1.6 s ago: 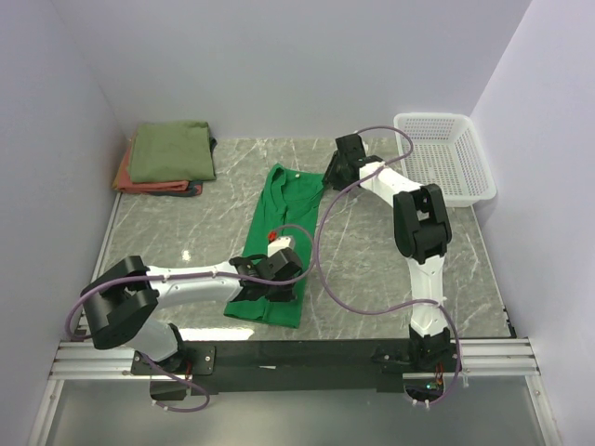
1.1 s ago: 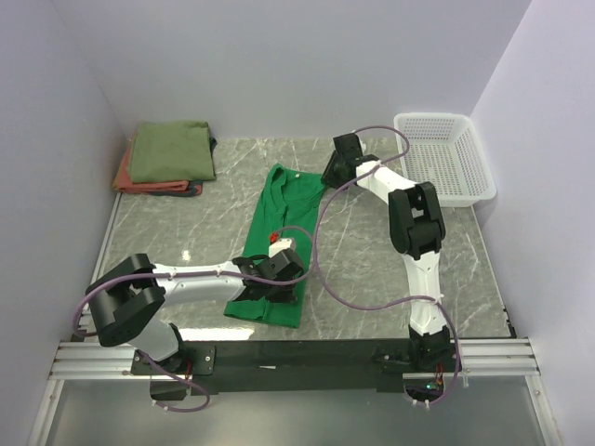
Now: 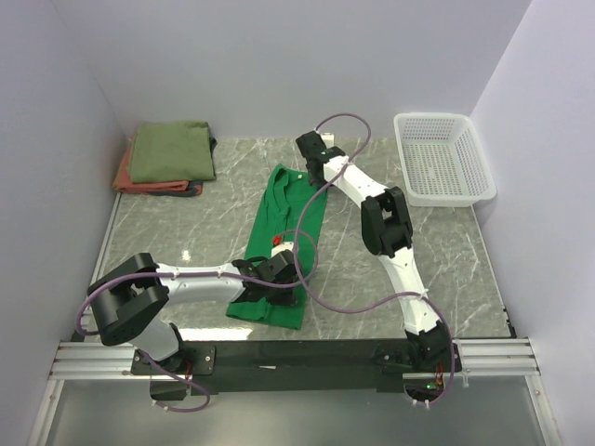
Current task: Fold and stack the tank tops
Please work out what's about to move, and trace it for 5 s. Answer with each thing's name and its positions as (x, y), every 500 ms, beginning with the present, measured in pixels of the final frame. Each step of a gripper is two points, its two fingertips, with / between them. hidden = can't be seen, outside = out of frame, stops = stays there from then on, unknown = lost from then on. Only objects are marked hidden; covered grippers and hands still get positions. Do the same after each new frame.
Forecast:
green tank top: (284, 246) (283, 247) (283, 247) (283, 247) (283, 247) (283, 247) (284, 245) (288, 237) (293, 228) stops
robot's left gripper: (295, 302)/(295, 302) (293, 303)/(293, 303) (291, 304)/(291, 304) (290, 304)/(290, 304) (289, 304)/(289, 304) (289, 304)/(289, 304) (295, 293)/(295, 293) (292, 227)/(293, 227) (274, 210)/(277, 209) (244, 253)/(255, 247) (235, 286)/(245, 279)
robot's right gripper: (320, 184)/(329, 184) (321, 186)/(332, 186) (323, 176)/(331, 177) (342, 179)/(344, 180) (329, 176)/(331, 177) (322, 177)/(322, 177) (321, 177)/(321, 177) (324, 168)/(328, 170) (327, 145)/(338, 153) (336, 168)/(349, 178) (321, 270)/(336, 276)

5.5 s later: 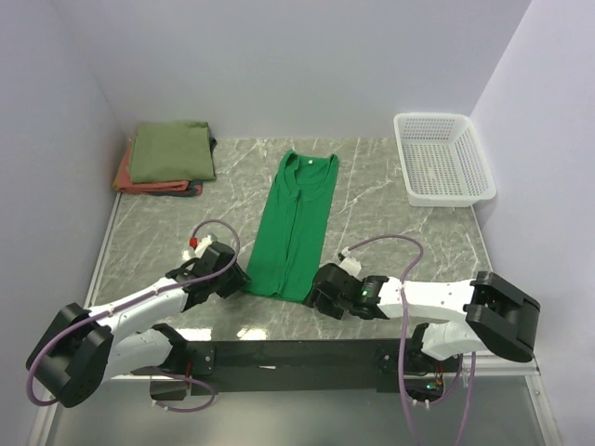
green tank top: (293, 228) (294, 228) (294, 236) (293, 246) (293, 237) (294, 225) (295, 222) (295, 222) (295, 222) (295, 223) (294, 231)
robot's left gripper: (241, 285)/(249, 279) (247, 285)/(248, 284) (258, 298)/(258, 298) (261, 318)/(261, 318) (264, 273)/(264, 273) (264, 219)/(271, 216) (249, 224)/(264, 215) (253, 272)/(267, 264) (252, 270)/(266, 262) (259, 265)/(266, 261) (264, 262)/(264, 262)
robot's right gripper: (305, 302)/(319, 309) (306, 299)/(313, 303) (320, 306)/(320, 306) (325, 322)/(325, 322) (325, 277)/(325, 277) (319, 220)/(325, 222) (325, 227)/(337, 230) (326, 261)/(335, 263) (325, 264)/(333, 267) (323, 263)/(332, 266) (319, 262)/(322, 263)

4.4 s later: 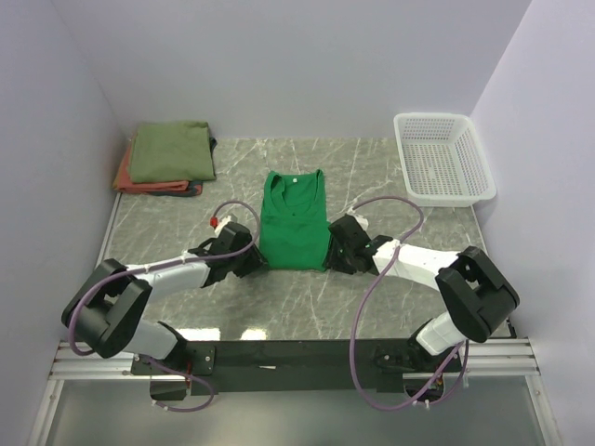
green tank top: (295, 222) (294, 229) (294, 236) (293, 233) (292, 230) (292, 229) (292, 229) (292, 229) (291, 228) (287, 225) (263, 207)
robot's left gripper: (257, 267)/(266, 261) (264, 262)/(264, 262) (267, 281)/(267, 281) (265, 301)/(265, 301) (265, 243)/(265, 243) (242, 202)/(261, 187) (242, 232)/(261, 219) (244, 245)/(265, 232) (254, 234)/(266, 227) (264, 224)/(264, 224) (242, 192)/(242, 192)
robot's right gripper: (325, 264)/(334, 267) (317, 261)/(325, 264) (331, 276)/(331, 276) (334, 296)/(334, 296) (327, 238)/(327, 238) (319, 196)/(331, 202) (302, 207)/(308, 208) (278, 237)/(287, 237) (267, 245)/(279, 243) (274, 236)/(288, 234) (297, 209)/(312, 209)

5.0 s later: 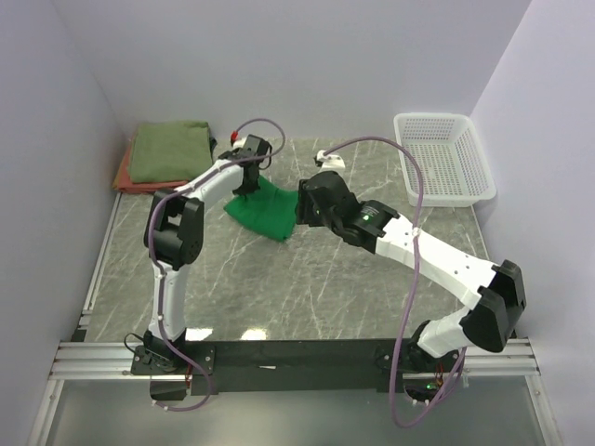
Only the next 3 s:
green tank top: (265, 209) (235, 180) (206, 154) (187, 150) (178, 151) stops
robot's left gripper: (242, 192)/(242, 192) (208, 151)/(208, 151) (189, 121)/(189, 121) (148, 135)/(150, 134) (143, 154)/(166, 136) (250, 201)/(282, 196) unknown
robot's right gripper: (297, 209)/(312, 209) (304, 204)/(317, 204) (295, 203)/(308, 202) (293, 203)/(305, 203) (295, 203)/(315, 203) (344, 203)/(367, 206) unknown

